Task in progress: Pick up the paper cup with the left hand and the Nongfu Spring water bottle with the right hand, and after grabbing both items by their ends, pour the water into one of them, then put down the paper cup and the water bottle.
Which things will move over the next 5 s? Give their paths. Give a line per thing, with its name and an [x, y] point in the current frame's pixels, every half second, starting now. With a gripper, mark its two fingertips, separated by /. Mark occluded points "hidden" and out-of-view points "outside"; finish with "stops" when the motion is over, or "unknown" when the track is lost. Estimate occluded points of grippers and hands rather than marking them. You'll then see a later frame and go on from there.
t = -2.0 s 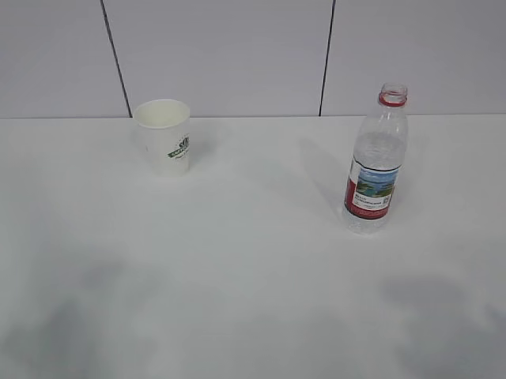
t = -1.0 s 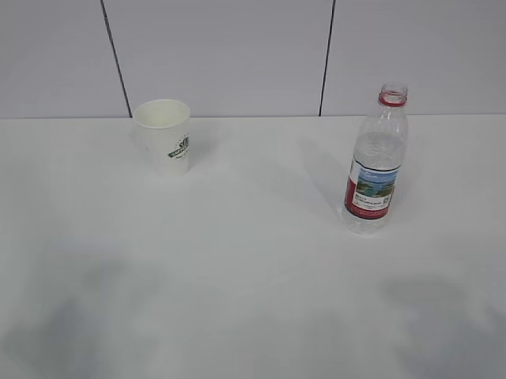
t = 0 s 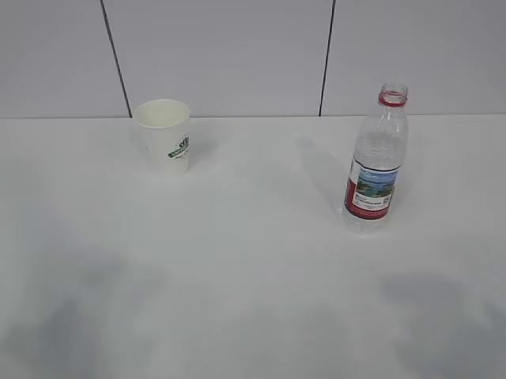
robot's left gripper: outside outside outside outside outside outside outside outside outside outside/[6, 84] outside/[12, 66]

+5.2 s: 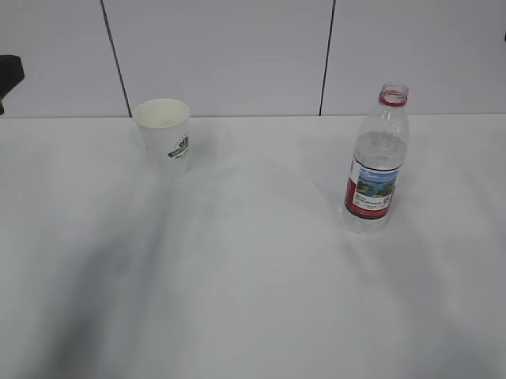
robot's left gripper: outside/[20, 63] [8, 64]/[46, 71] [26, 75]/[63, 81] [42, 86]/[77, 93] [45, 88]/[80, 96] [59, 103]/[92, 112] [73, 109]/[105, 121] [81, 116]/[112, 127] [74, 148]/[105, 157] [64, 161]/[95, 170] [64, 156]/[96, 165]
robot's right gripper: outside [475, 61]/outside [434, 99]/[482, 88] [411, 148]/[454, 139] [394, 177]/[433, 170] [387, 204]/[425, 198] [385, 226]/[421, 217] [382, 227]/[419, 218] [380, 225]/[417, 216] [376, 206]/[412, 198] [356, 203]/[393, 195]

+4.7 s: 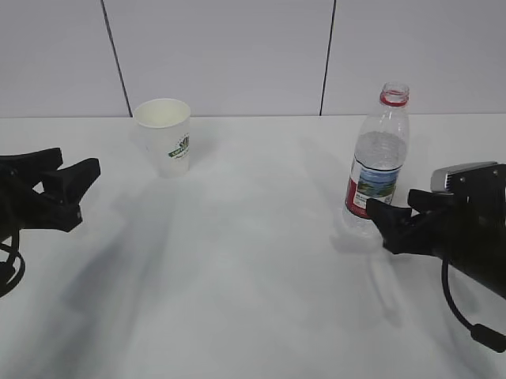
clear water bottle with red label: [376, 163] [376, 162] [376, 162] [377, 161] [379, 161] [380, 160] [381, 160] [392, 161] [416, 163] [443, 166] [460, 173]
robot's right gripper: [371, 206]/[407, 198] [351, 200]/[387, 193] [348, 187]/[383, 180] [344, 176]/[379, 170] [346, 176]/[377, 170] [349, 175]/[374, 170] [350, 175]/[375, 170] [358, 172]/[385, 166] [384, 174]/[414, 170] [409, 177]/[443, 174] [423, 188]/[457, 185]

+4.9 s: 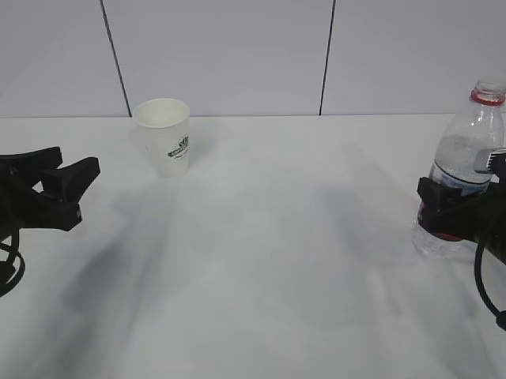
robot's left gripper: [63, 155]/[94, 164] [69, 183]/[105, 192] [73, 198]/[112, 207] [72, 197]/[109, 205] [78, 166]/[119, 175] [96, 150]/[136, 158] [103, 151]/[136, 159] [99, 146]/[139, 155] [114, 168]/[150, 175] [133, 173]/[167, 181] [139, 150]/[172, 157]

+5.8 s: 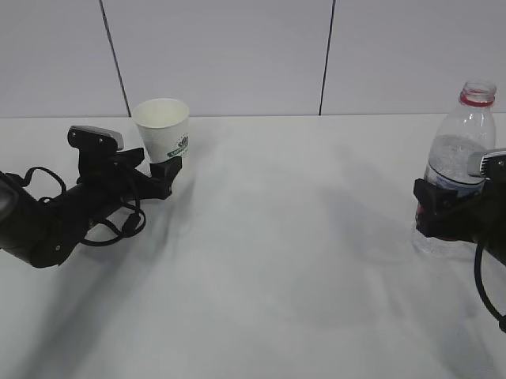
robot's left gripper: [145, 155]/[177, 162] [148, 149]/[179, 155] [139, 148]/[174, 153] [142, 150]/[177, 155] [148, 145]/[180, 151] [151, 143]/[182, 148] [148, 144]/[178, 153] [149, 134]/[179, 142] [150, 139]/[176, 146] stops

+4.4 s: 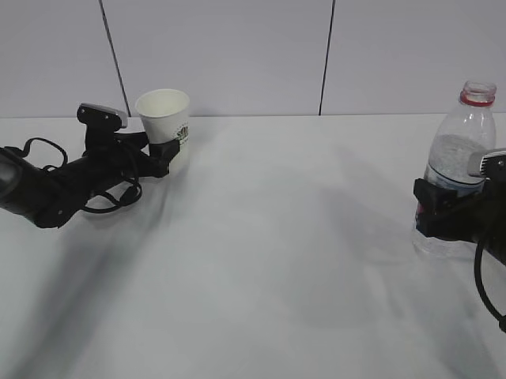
white paper cup: [165, 126] [165, 126] [165, 126] [162, 132] [158, 137] [154, 146] [150, 152] [148, 150] [156, 153] stops
robot's left gripper: [151, 139]/[175, 146] [151, 139]/[175, 145] [151, 139]/[175, 145] [151, 146]/[174, 152] [145, 150]/[169, 155] [142, 161]/[166, 167] [136, 166]/[161, 171] [134, 164]/[159, 170] [143, 167]/[168, 174] [143, 166]/[168, 173] [144, 171]/[168, 177]

